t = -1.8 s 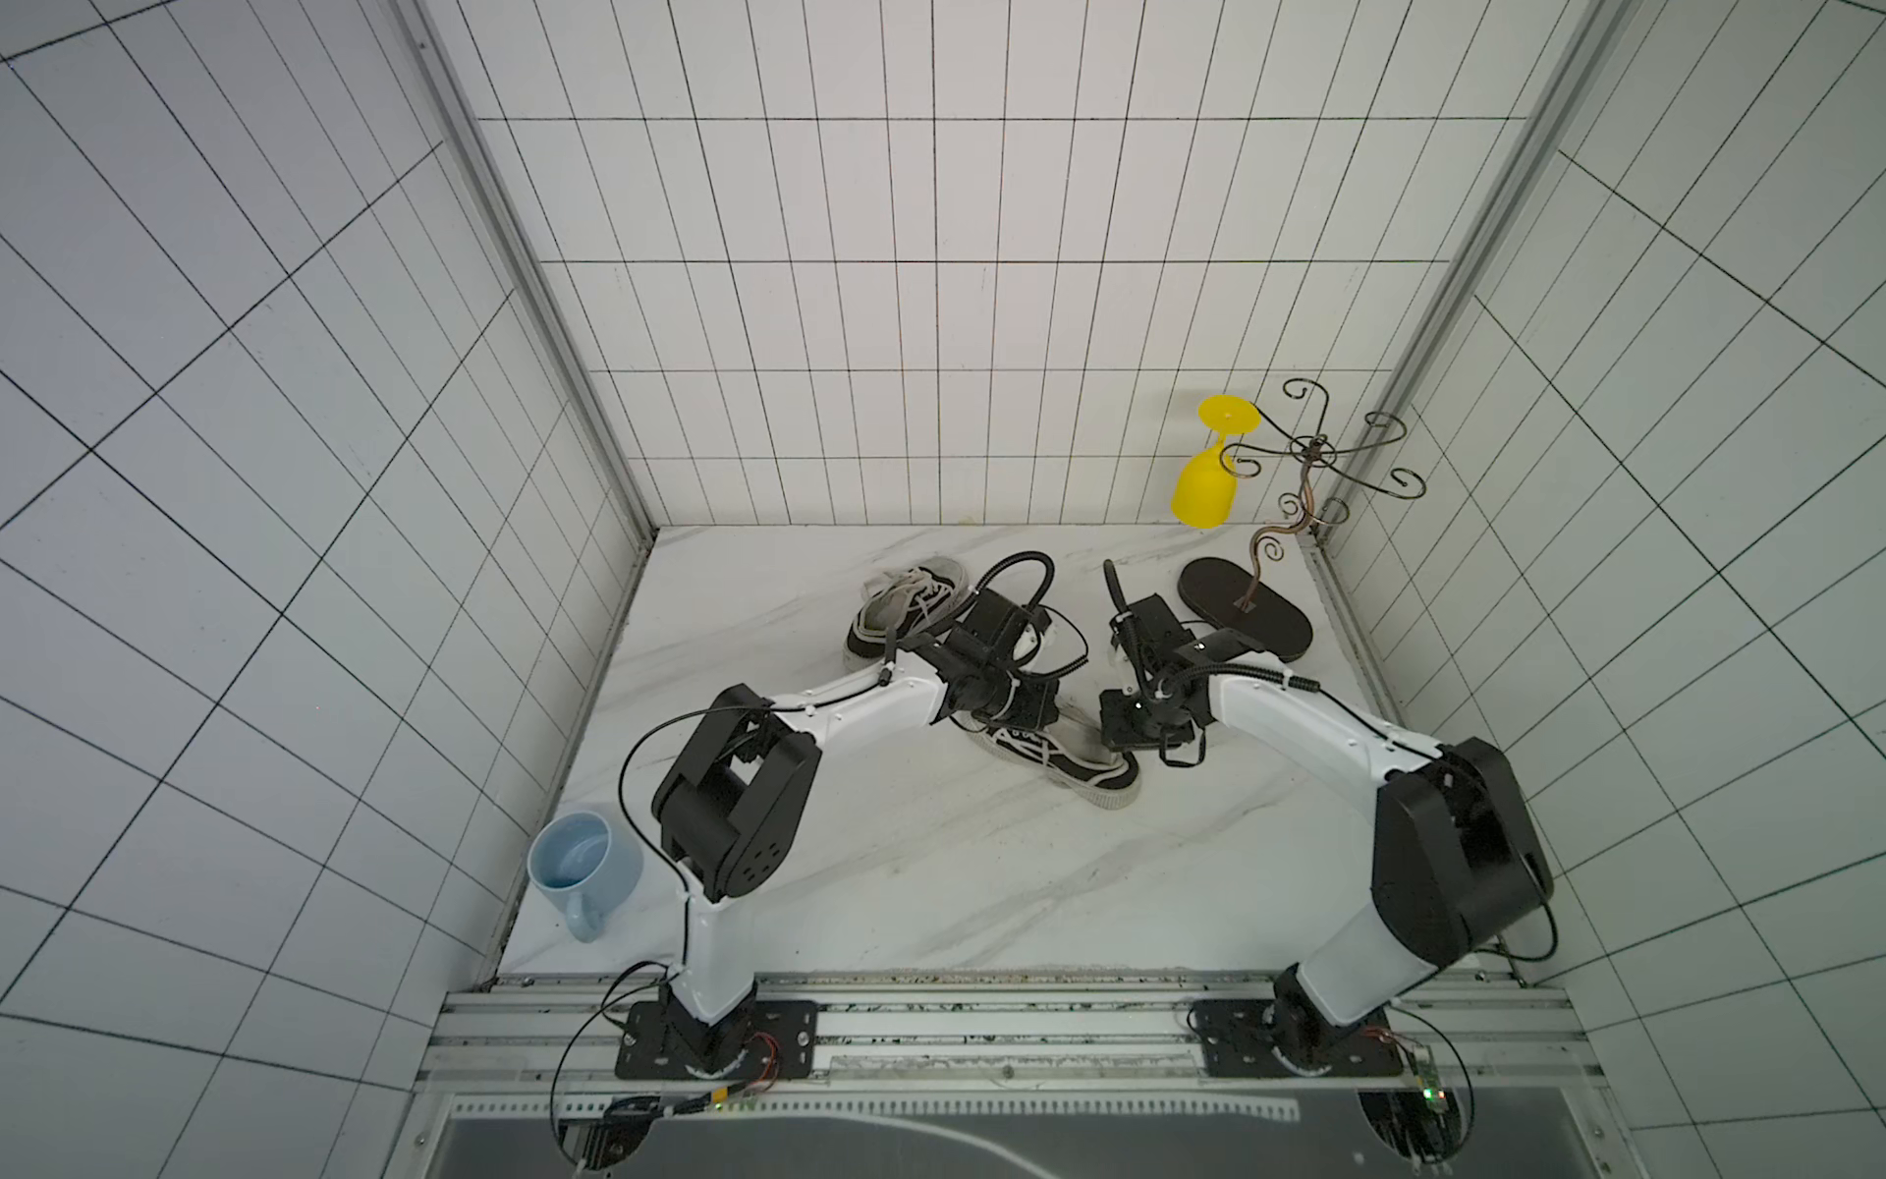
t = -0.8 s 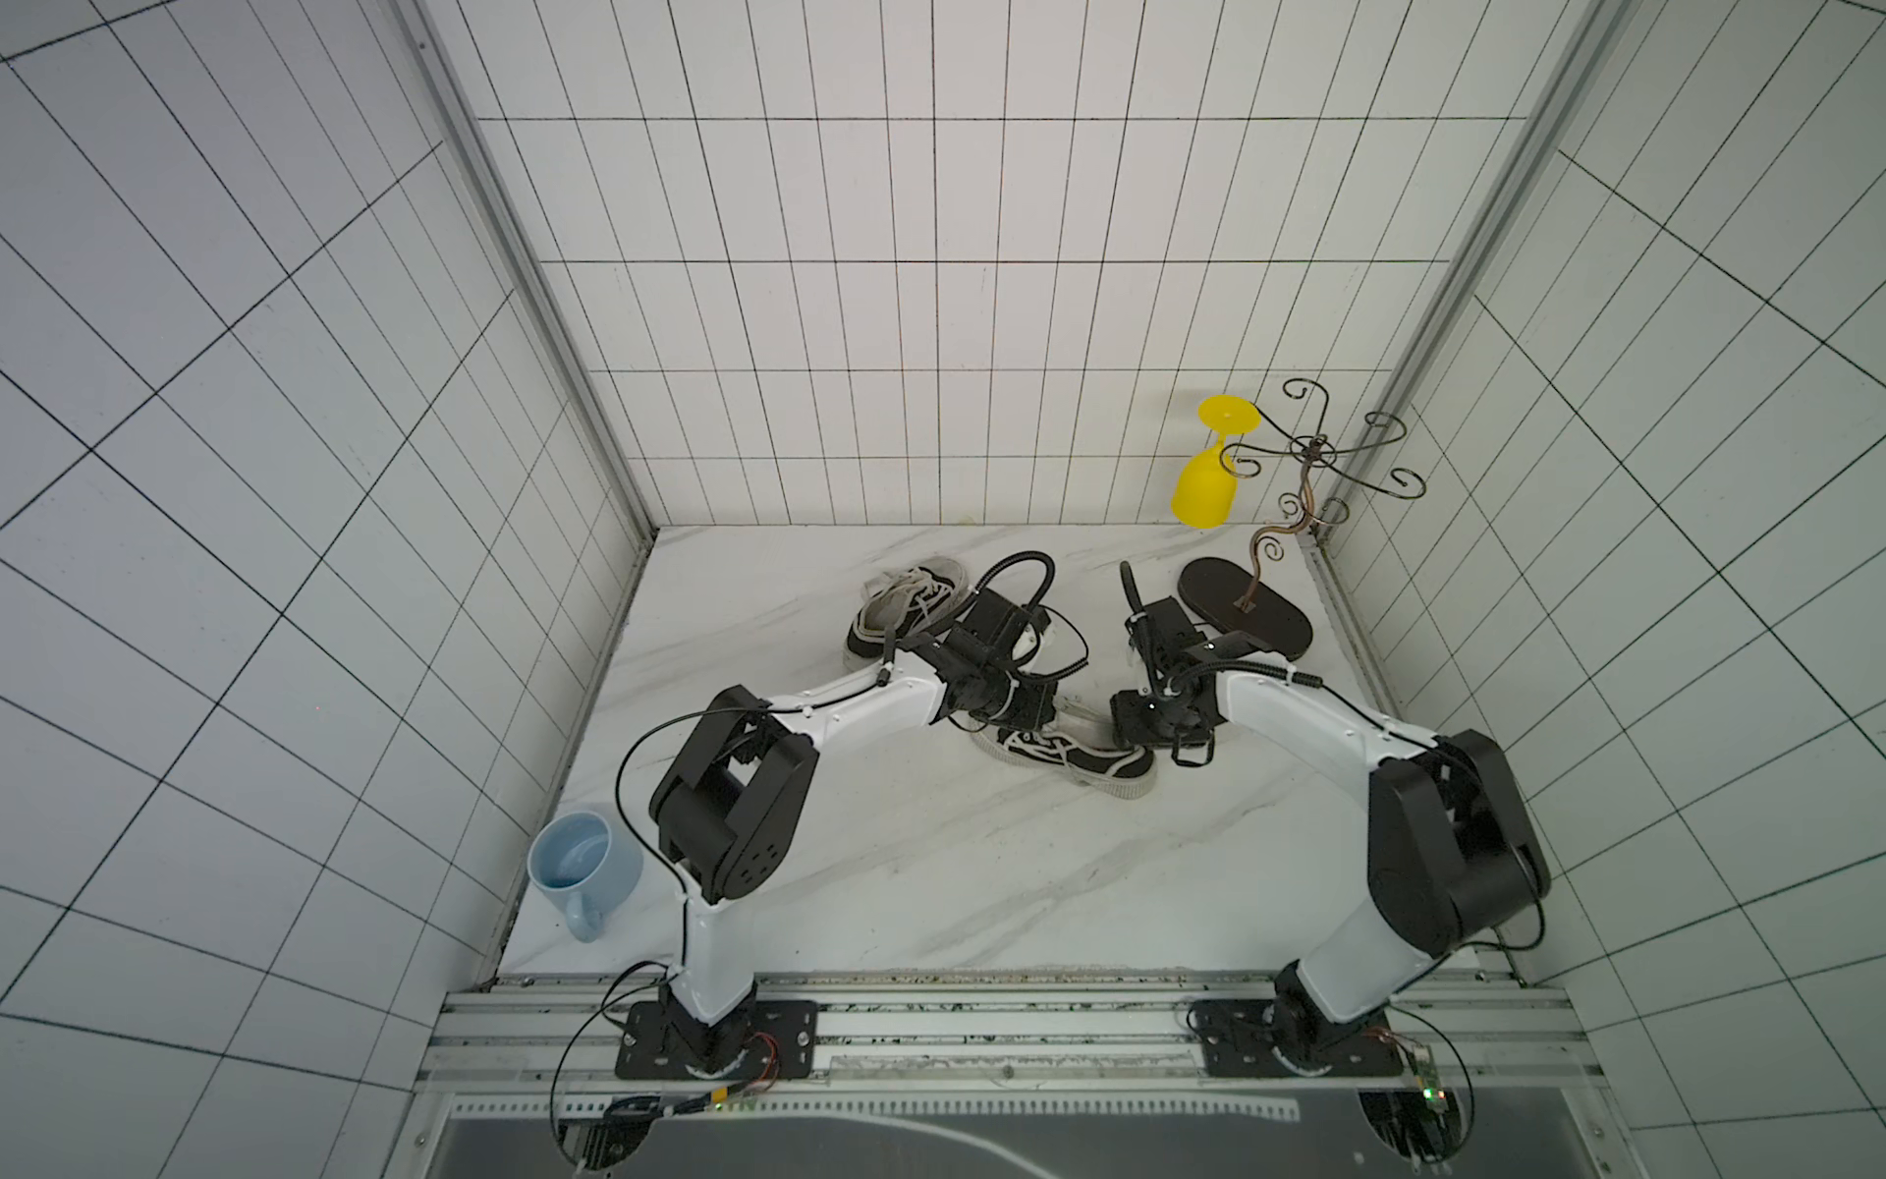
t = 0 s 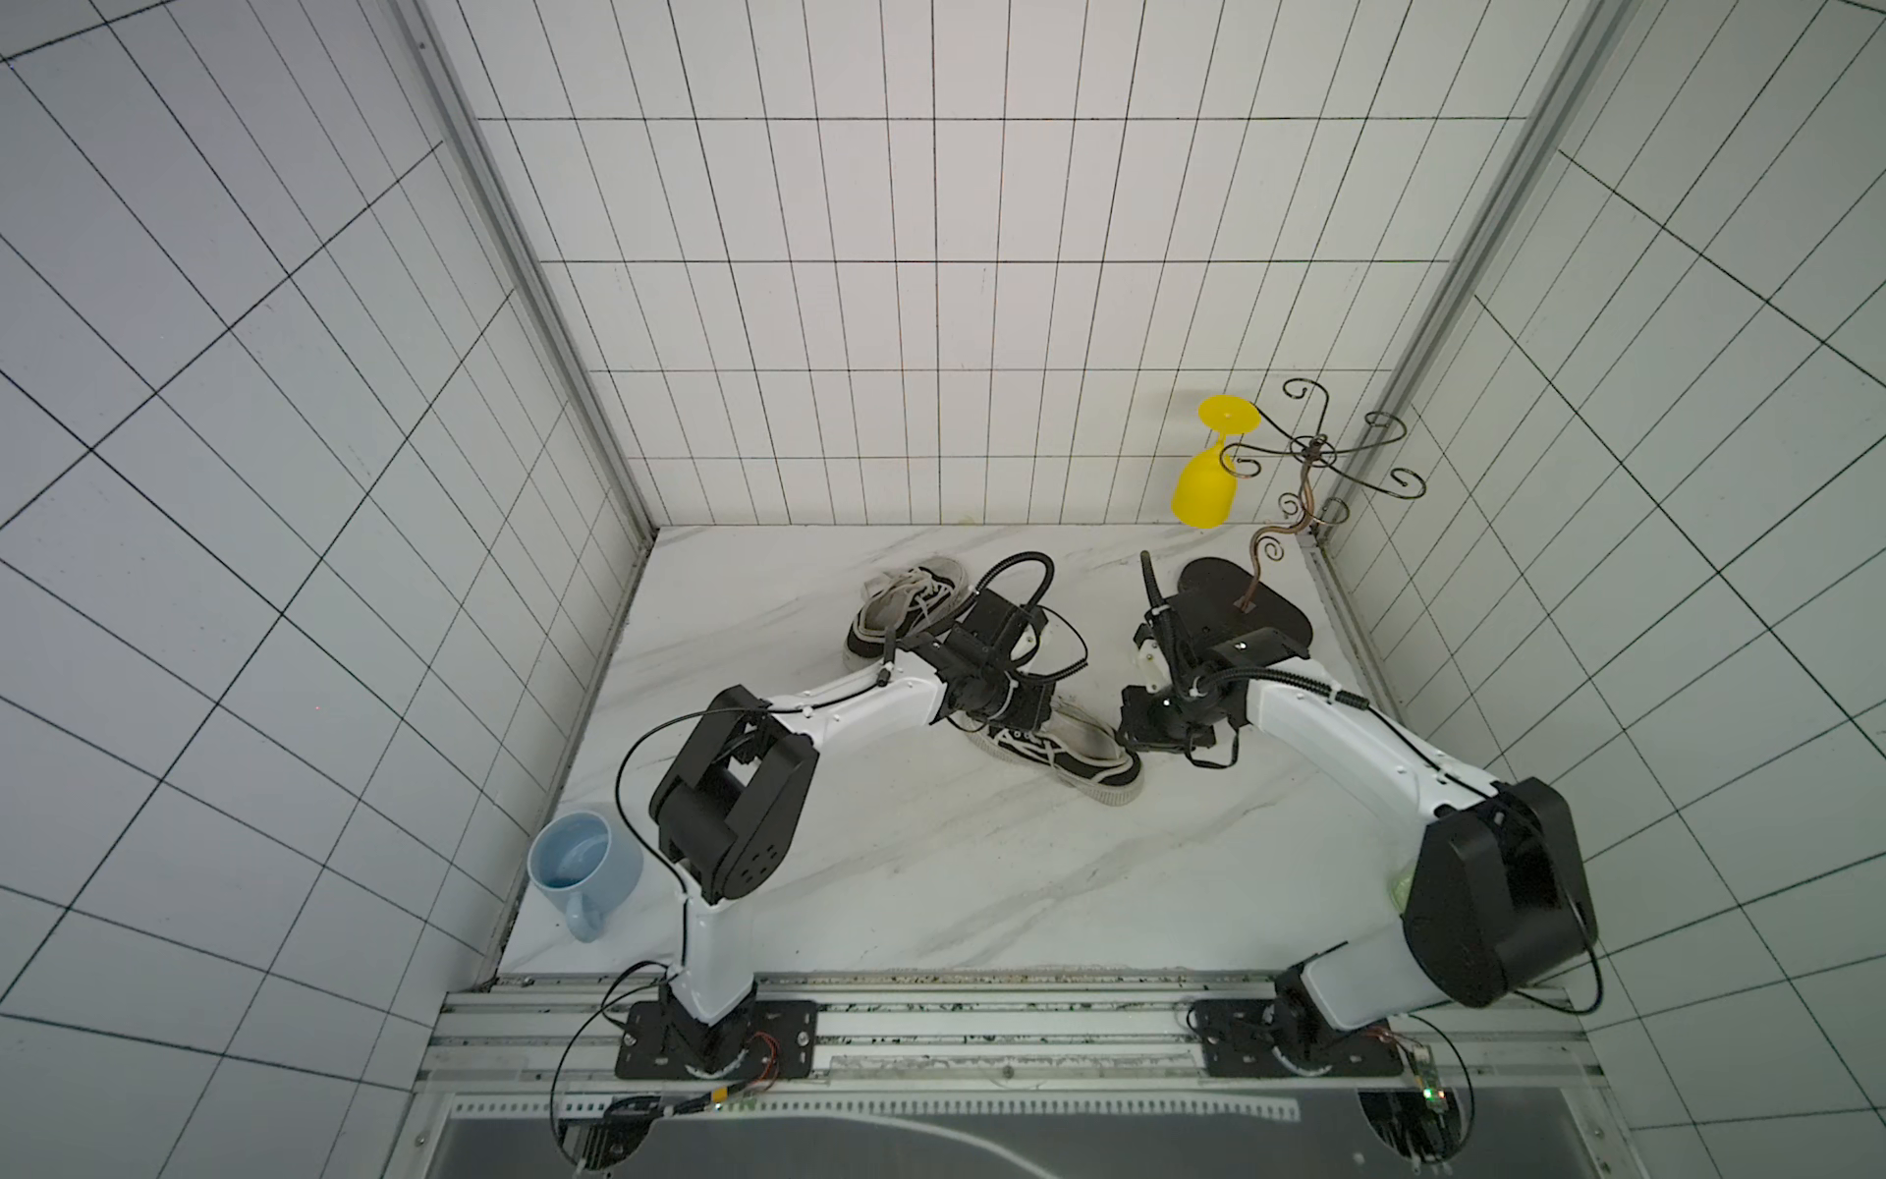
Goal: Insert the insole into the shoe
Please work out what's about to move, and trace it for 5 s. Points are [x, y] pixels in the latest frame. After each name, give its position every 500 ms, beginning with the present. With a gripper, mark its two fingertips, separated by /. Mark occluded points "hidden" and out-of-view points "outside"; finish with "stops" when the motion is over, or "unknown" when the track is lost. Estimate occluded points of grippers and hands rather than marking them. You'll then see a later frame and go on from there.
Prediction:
robot's right gripper: [1119, 740]/[1140, 741] [1102, 737]/[1118, 738] [1106, 741]/[1109, 741] [1101, 751]/[1109, 751] [1097, 757]/[1099, 757] [1103, 757]/[1115, 755] [1086, 749]/[1123, 743] [1101, 728]/[1142, 726] [1111, 752]/[1130, 750] [1098, 743]/[1131, 739] [1118, 744]/[1159, 739]

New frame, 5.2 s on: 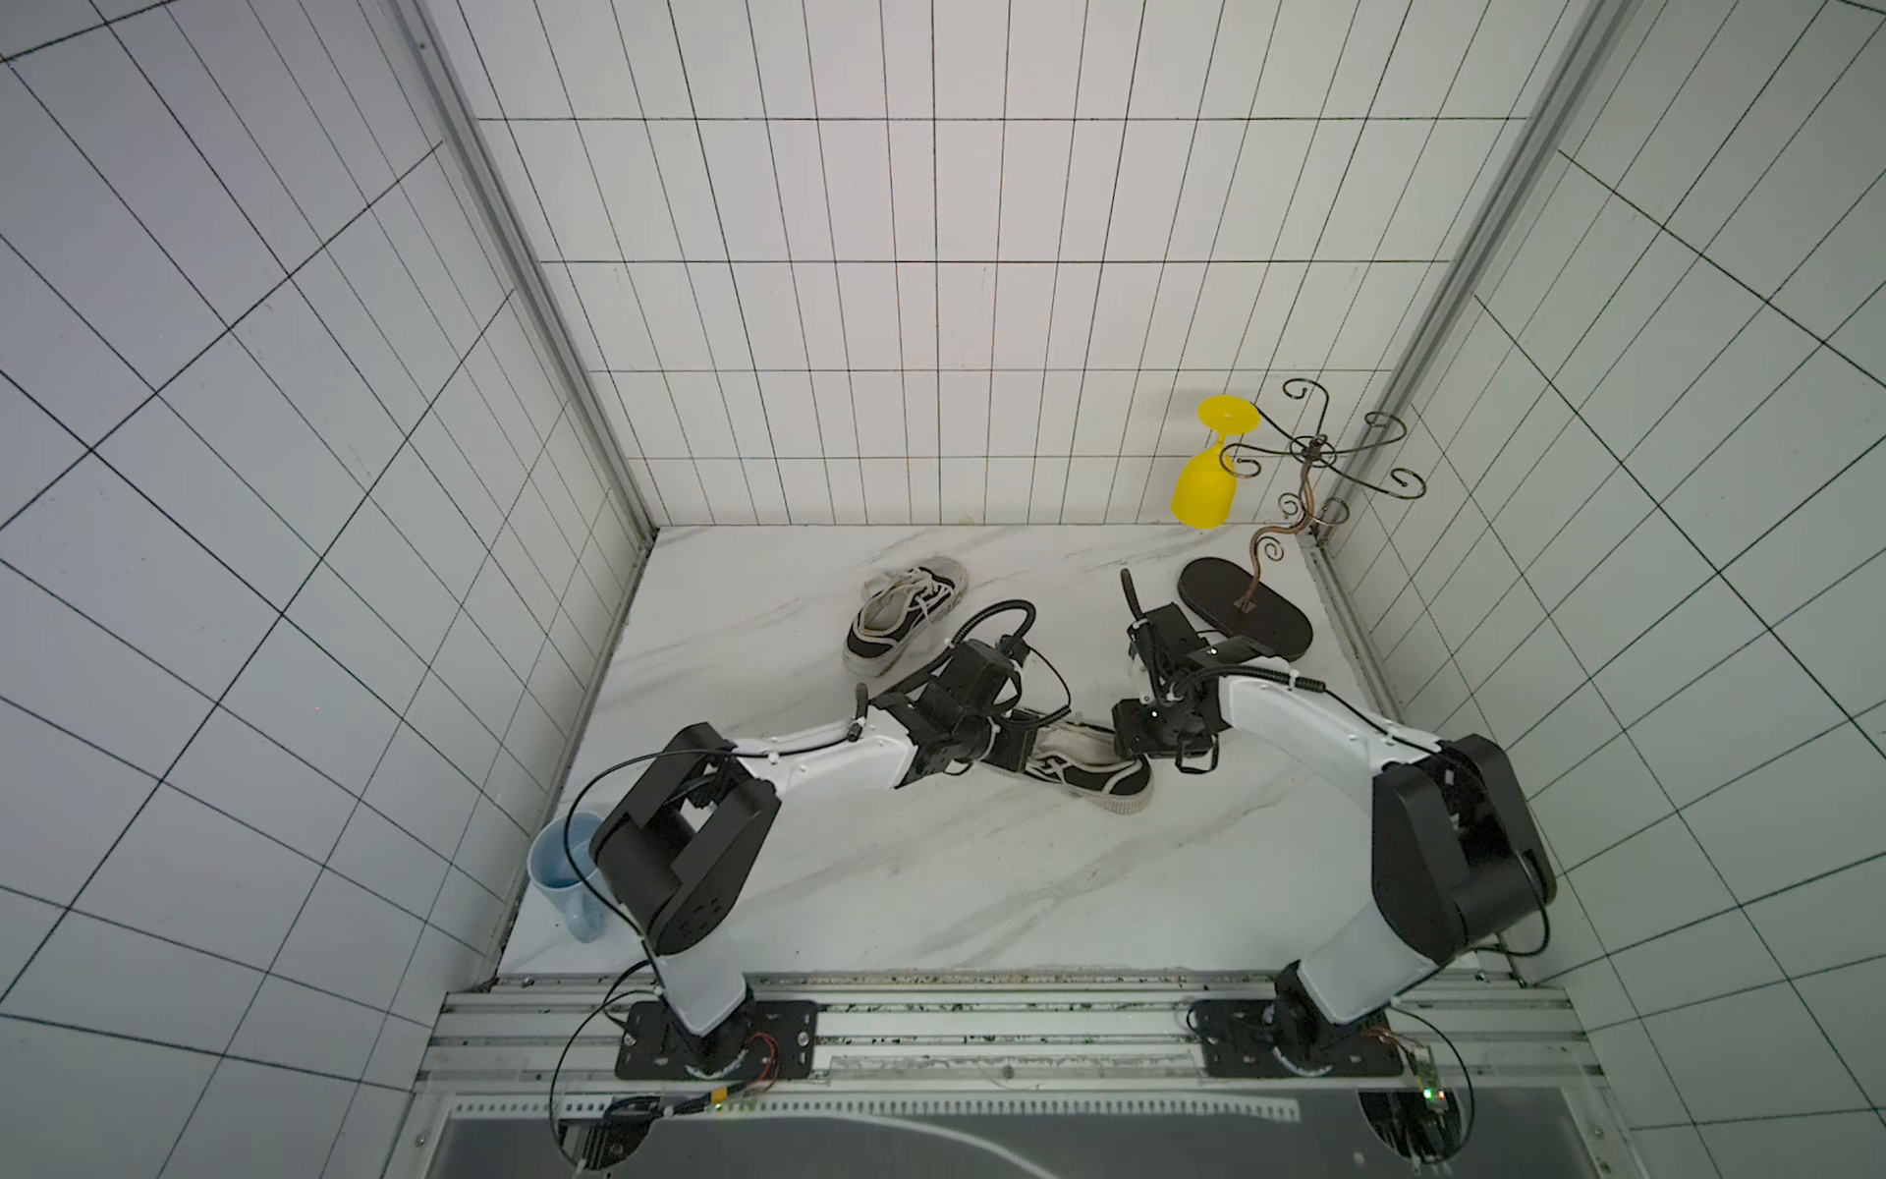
robot's left gripper: [1031, 736]/[1031, 736] [1033, 730]/[1033, 730] [1014, 717]/[1014, 717] [1023, 692]/[1023, 692] [1028, 696]/[1028, 696] [1029, 701]/[1029, 701] [1024, 717]/[1024, 717] [1025, 717]/[1025, 717] [1025, 721]/[1025, 721] [1026, 731]/[1026, 731] [1017, 735]/[1017, 735]
robot's right gripper: [1121, 749]/[1164, 747] [1124, 772]/[1165, 762] [1105, 767]/[1151, 766] [1098, 748]/[1142, 751] [1120, 739]/[1147, 739] [1126, 745]/[1144, 744] [1111, 739]/[1155, 741] [1131, 746]/[1150, 746] [1130, 759]/[1134, 759] [1075, 747]/[1107, 748] [1108, 760]/[1119, 760]

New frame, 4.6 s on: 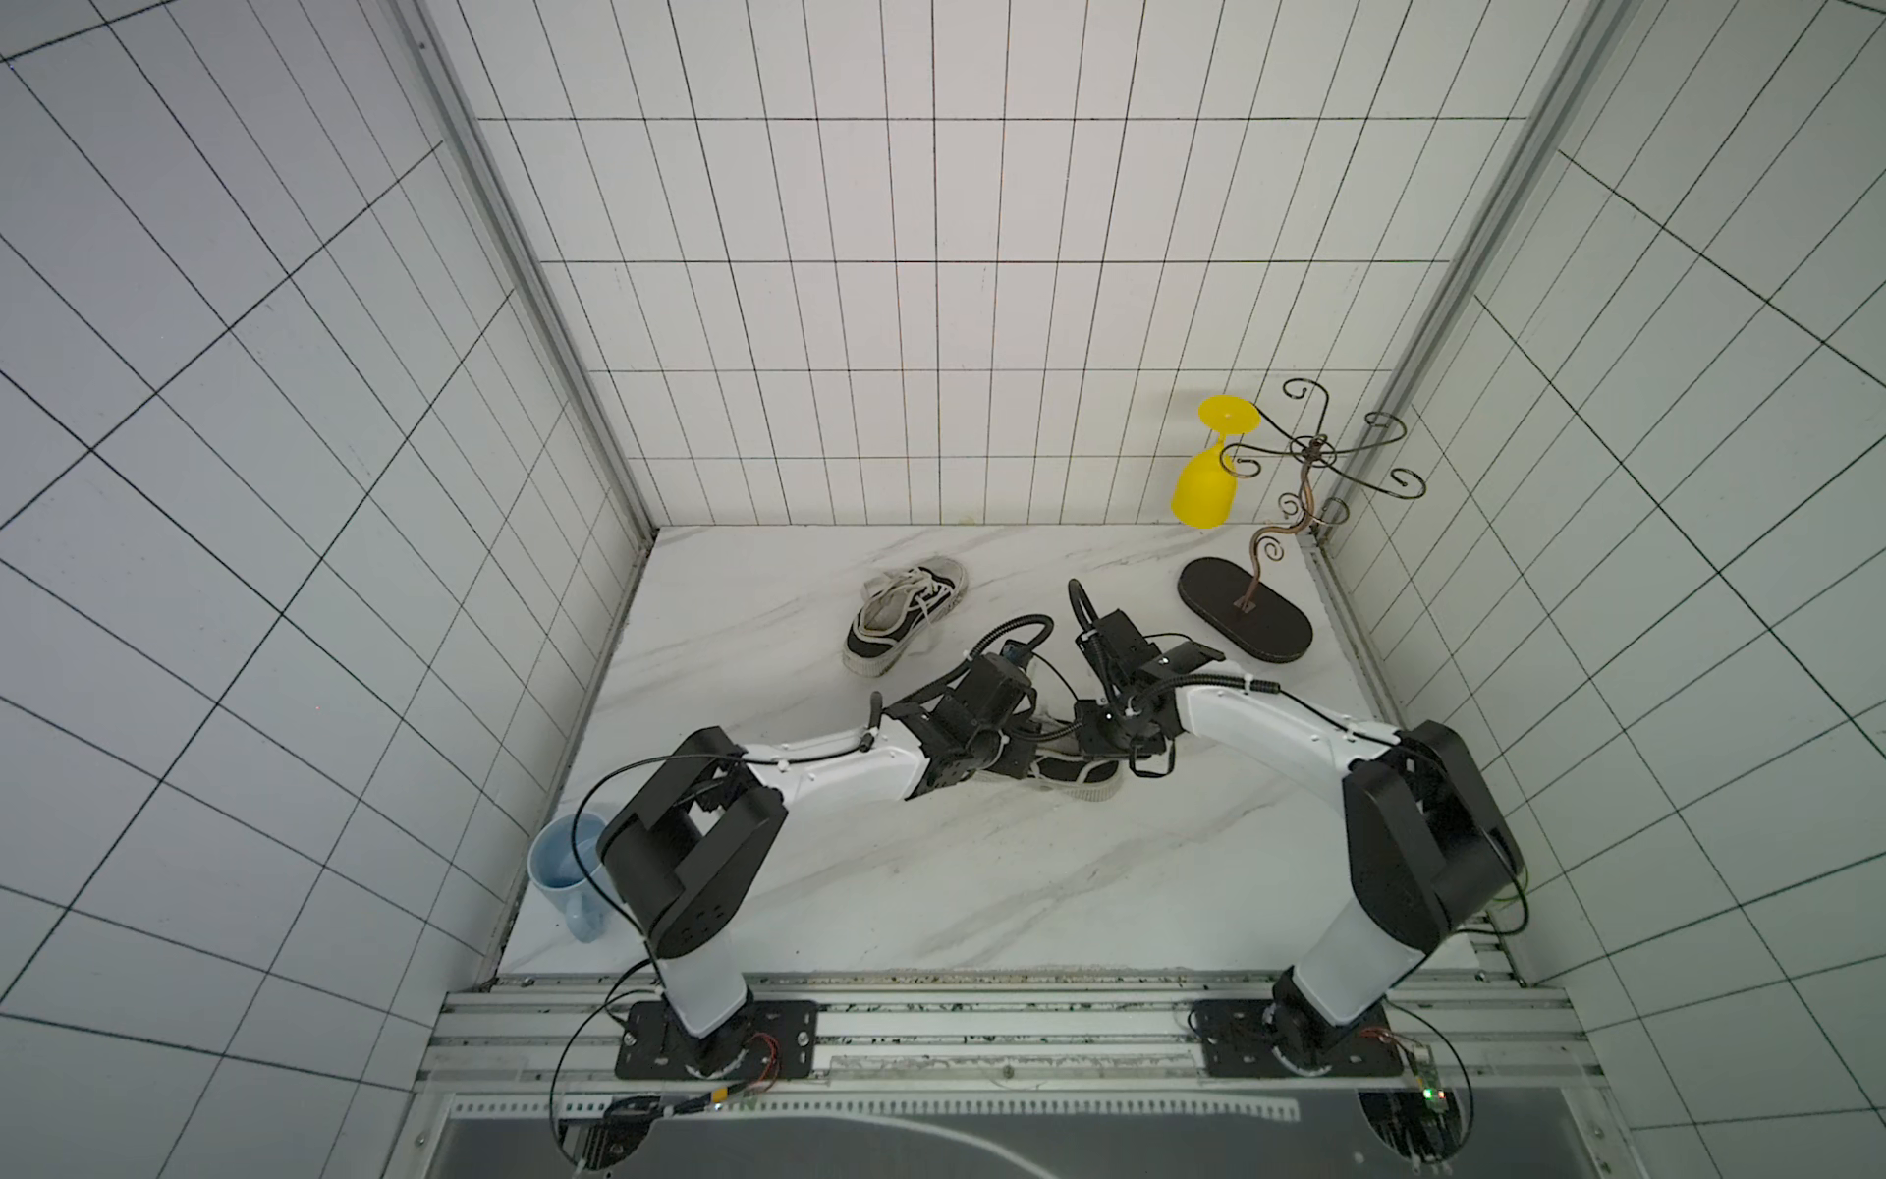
black and grey sneaker: [1034, 755] [1033, 753] [1032, 752] [1040, 752] [1040, 757] [1038, 758] [1033, 756] [1028, 748] [1034, 720] [1042, 675] [1040, 647]
grey insole: hidden hidden [1049, 740] [1057, 741] [1055, 747] [1055, 749] hidden hidden hidden [1051, 676] [1047, 648]
robot's left gripper: [1021, 733]/[1021, 733] [1016, 734]/[1016, 734] [1017, 740]/[1017, 740] [1030, 739]/[1030, 739] [1026, 746]/[1026, 746] [1026, 744]/[1026, 744] [1024, 743]/[1024, 743] [1020, 745]/[1020, 745] [1013, 711]/[1013, 711] [1039, 620]/[1039, 620] [970, 558]/[1018, 576]
robot's right gripper: [1083, 748]/[1110, 748] [1110, 762]/[1113, 762] [1107, 739]/[1110, 740] [1118, 728]/[1122, 730] [1108, 748]/[1137, 754] [1108, 758]/[1145, 759] [1096, 730]/[1137, 733] [1083, 715]/[1122, 722] [1098, 729]/[1129, 733] [1108, 678]/[1149, 697] [1121, 676]/[1185, 701]

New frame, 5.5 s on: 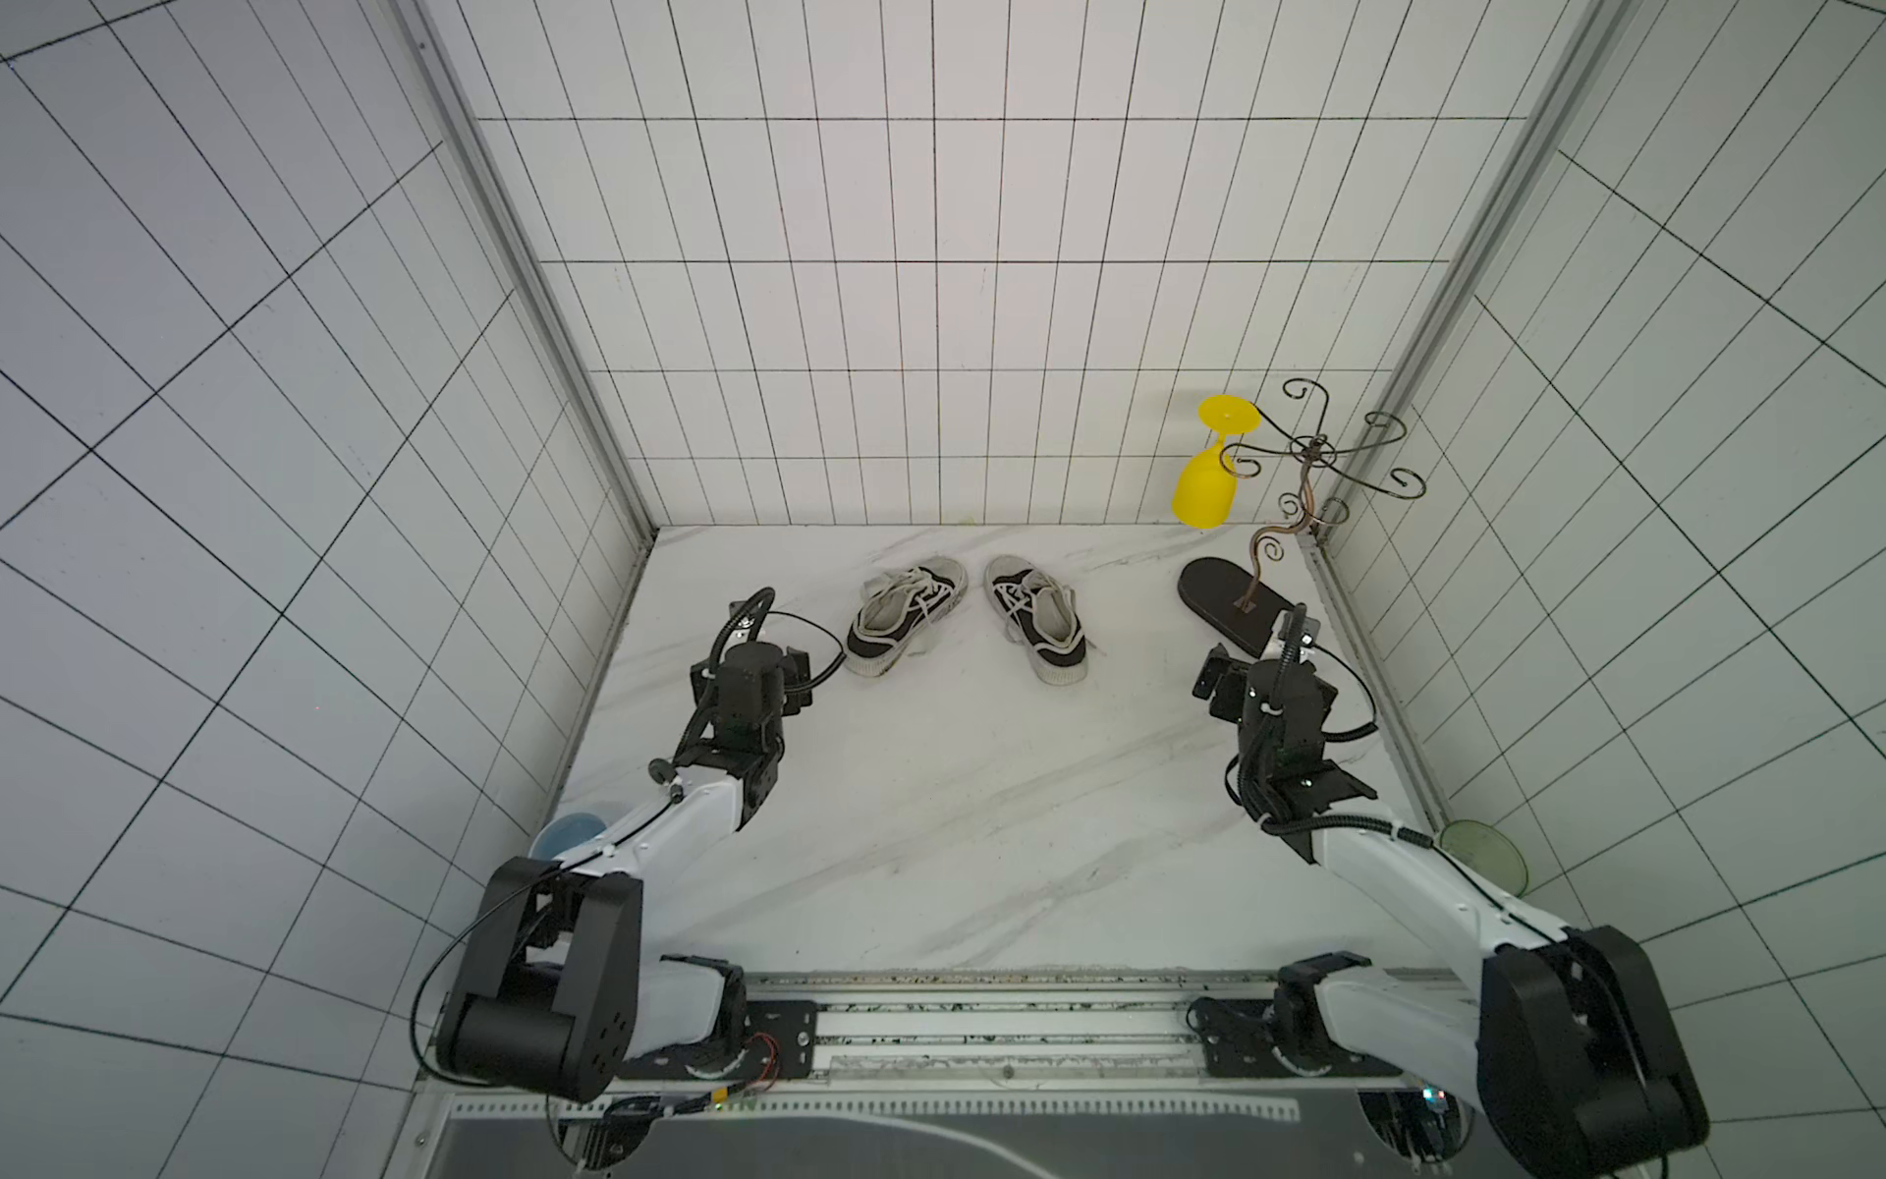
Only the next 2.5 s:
black and grey sneaker: [905, 613] [905, 613] [907, 613] [910, 614] [943, 622] [943, 622]
robot's left gripper: [719, 660]/[786, 652] [740, 613]/[795, 608] [808, 587]/[844, 584] [844, 617]/[872, 613] [858, 644]/[887, 640] [737, 677]/[805, 667]
robot's right gripper: [1221, 648]/[1300, 672] [1196, 667]/[1273, 678] [1124, 625]/[1169, 630] [1068, 632]/[1107, 638] [1054, 629]/[1096, 635] [1196, 639]/[1269, 646]

